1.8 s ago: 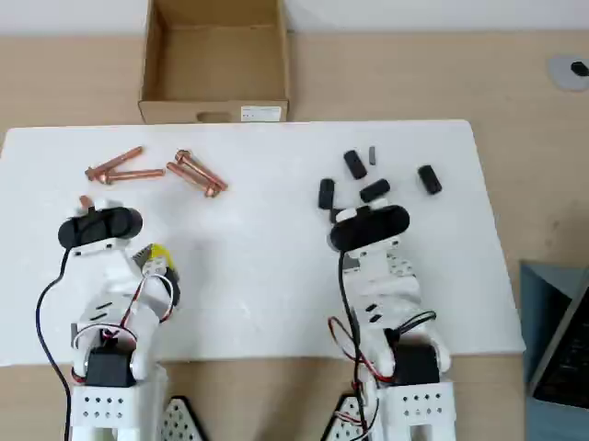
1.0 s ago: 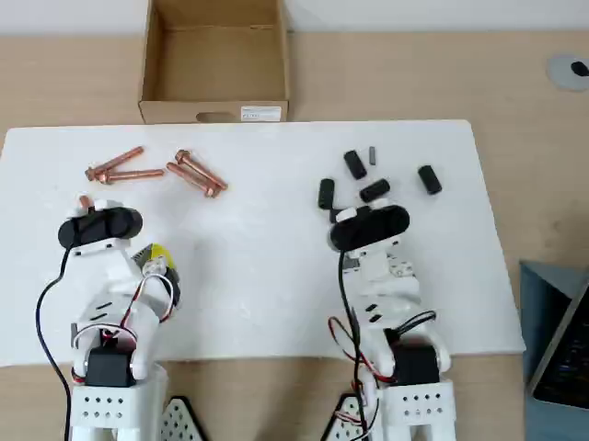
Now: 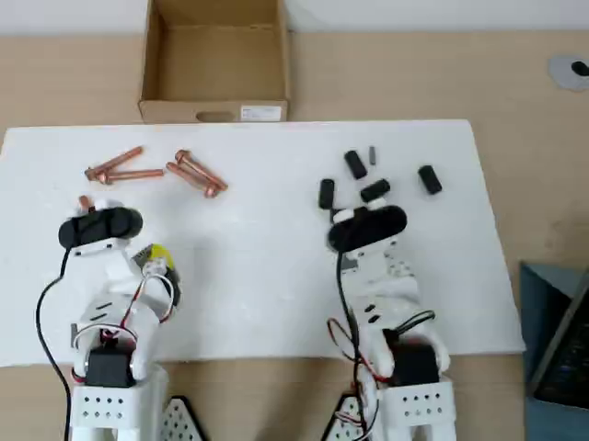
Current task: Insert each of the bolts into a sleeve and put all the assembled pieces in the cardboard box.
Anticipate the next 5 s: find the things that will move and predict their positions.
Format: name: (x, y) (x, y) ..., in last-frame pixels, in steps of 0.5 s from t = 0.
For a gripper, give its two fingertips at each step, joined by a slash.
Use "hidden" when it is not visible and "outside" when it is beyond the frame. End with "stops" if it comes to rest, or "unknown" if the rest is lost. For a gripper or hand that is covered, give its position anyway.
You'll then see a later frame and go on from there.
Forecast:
left gripper: (150, 246)/(156, 245) (156, 249)/(162, 248) (127, 246)/(133, 245) (90, 235)/(97, 234) (79, 232)/(88, 231) (79, 233)/(98, 225) (80, 234)/(106, 221) (81, 236)/(109, 223) (82, 239)/(109, 227) (85, 244)/(110, 232) (86, 228)/(112, 214)
right gripper: (352, 247)/(360, 245) (356, 246)/(364, 244) (379, 232)/(387, 230) (414, 209)/(423, 209) (424, 190)/(439, 191) (421, 185)/(443, 184) (419, 180)/(446, 179) (423, 183)/(447, 177) (426, 185)/(443, 179) (407, 182)/(423, 176) (414, 173)/(431, 169)

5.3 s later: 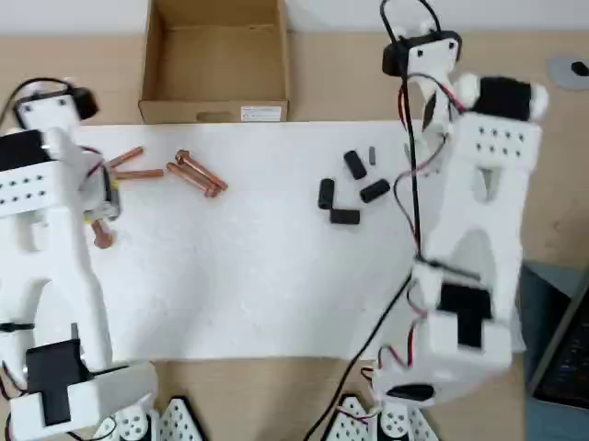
left gripper: (87, 219)/(113, 204) (110, 206)/(139, 184) (118, 186)/(139, 176) (125, 192)/(133, 186) (111, 184)/(119, 173) (114, 189)/(122, 174) (112, 183)/(120, 166) (113, 182)/(121, 165) (115, 179)/(123, 162) (116, 184)/(124, 164) (117, 186)/(123, 174)
right gripper: (418, 168)/(435, 164) (415, 231)/(433, 227) (410, 247)/(428, 243) stops

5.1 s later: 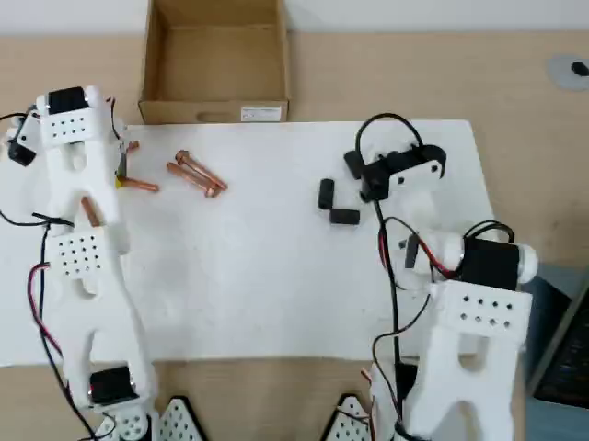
copper bolt: (126, 182) (120, 164) (147, 101) (184, 193) (185, 226) (181, 233) (213, 225) (230, 235) (239, 241) (256, 263) (267, 275)
black sleeve: hidden (420, 234) (433, 225) (449, 244) (397, 247) (323, 240) (277, 263) (269, 270) (269, 271) (269, 273) hidden
left gripper: (118, 186)/(122, 176) (112, 164)/(118, 157) (140, 97)/(150, 93) (179, 175)/(192, 168) (176, 212)/(189, 206) (168, 225)/(184, 217) (195, 217)/(215, 209) (212, 224)/(232, 217) (221, 229)/(242, 223) (241, 251)/(261, 249) (247, 257)/(273, 261)
right gripper: (408, 247)/(426, 243) (411, 239)/(430, 233) (423, 235)/(444, 229) (439, 248)/(460, 247) (387, 253)/(407, 248) (314, 250)/(334, 240) (269, 275)/(288, 261) (261, 280)/(279, 265) stops

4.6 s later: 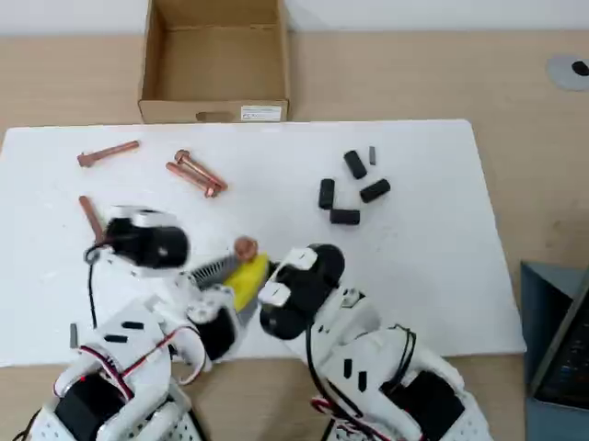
copper bolt: (260, 267) (269, 277) (276, 275) (310, 248) hidden hidden hidden hidden hidden (247, 100) (247, 100)
black sleeve: (270, 274) hidden (277, 271) (308, 246) hidden hidden hidden hidden hidden (245, 100) (245, 100)
left gripper: (245, 256)/(265, 255) (248, 257)/(275, 263) (206, 232)/(221, 235) (152, 228)/(160, 228) (130, 253)/(136, 252) (132, 267)/(138, 266) stops
right gripper: (261, 283)/(279, 268) (261, 282)/(279, 267) (267, 279)/(284, 265) (297, 252)/(318, 241) (289, 175)/(308, 166) (256, 120)/(271, 110) (236, 100)/(249, 88) (239, 100)/(251, 85) (239, 96)/(257, 75) (259, 92)/(274, 72) (308, 88)/(328, 72)

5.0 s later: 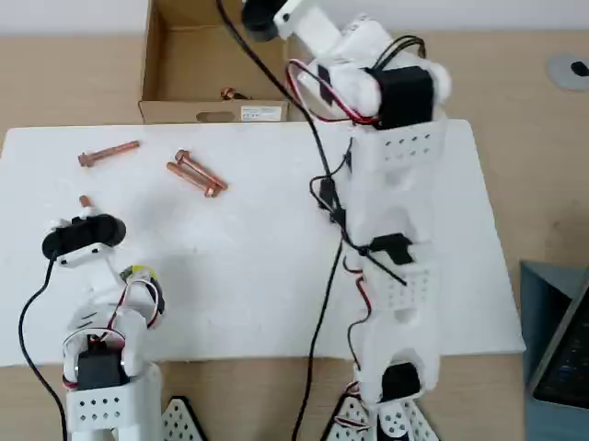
left gripper: (132, 267)/(138, 266) (132, 267)/(138, 266) (132, 267)/(138, 266) (132, 267)/(138, 266) (132, 267)/(138, 266) (132, 267)/(138, 266) (132, 267)/(138, 266) (132, 267)/(138, 266) (123, 253)/(130, 251) (115, 221)/(122, 218) (131, 200)/(140, 194)
right gripper: (308, 88)/(328, 72) (360, 138)/(382, 129) (356, 151)/(378, 141) (351, 164)/(374, 153) (348, 167)/(370, 156) (347, 153)/(367, 144) (346, 140)/(364, 132) (372, 147)/(388, 143) (426, 187)/(443, 186) (437, 232)/(455, 233) (435, 250)/(453, 252)

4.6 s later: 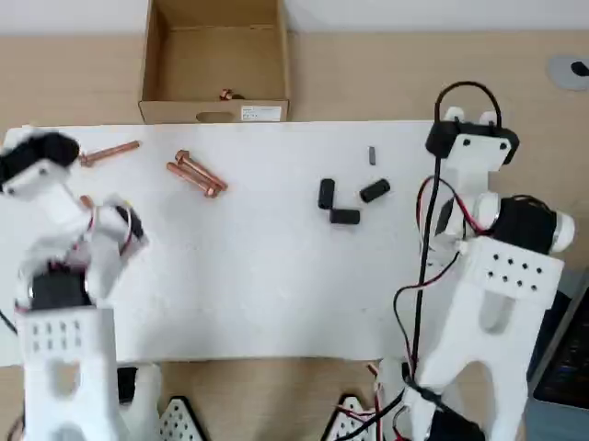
copper bolt: (193, 180) (193, 180) (193, 180) (193, 180) (193, 180) (193, 180) (193, 180) (193, 180) (193, 180) (159, 198) (144, 204)
left gripper: (113, 214)/(121, 211) (136, 196)/(145, 190) (159, 179)/(170, 169) (180, 163)/(199, 147) (183, 163)/(201, 148) (186, 160)/(204, 144) (183, 153)/(202, 135) (184, 158)/(201, 143) (183, 170)/(201, 156) (185, 173)/(199, 160) (185, 161)/(196, 151)
right gripper: (437, 241)/(455, 243) (434, 252)/(452, 254) (431, 263)/(449, 266) (429, 272)/(447, 275) stops

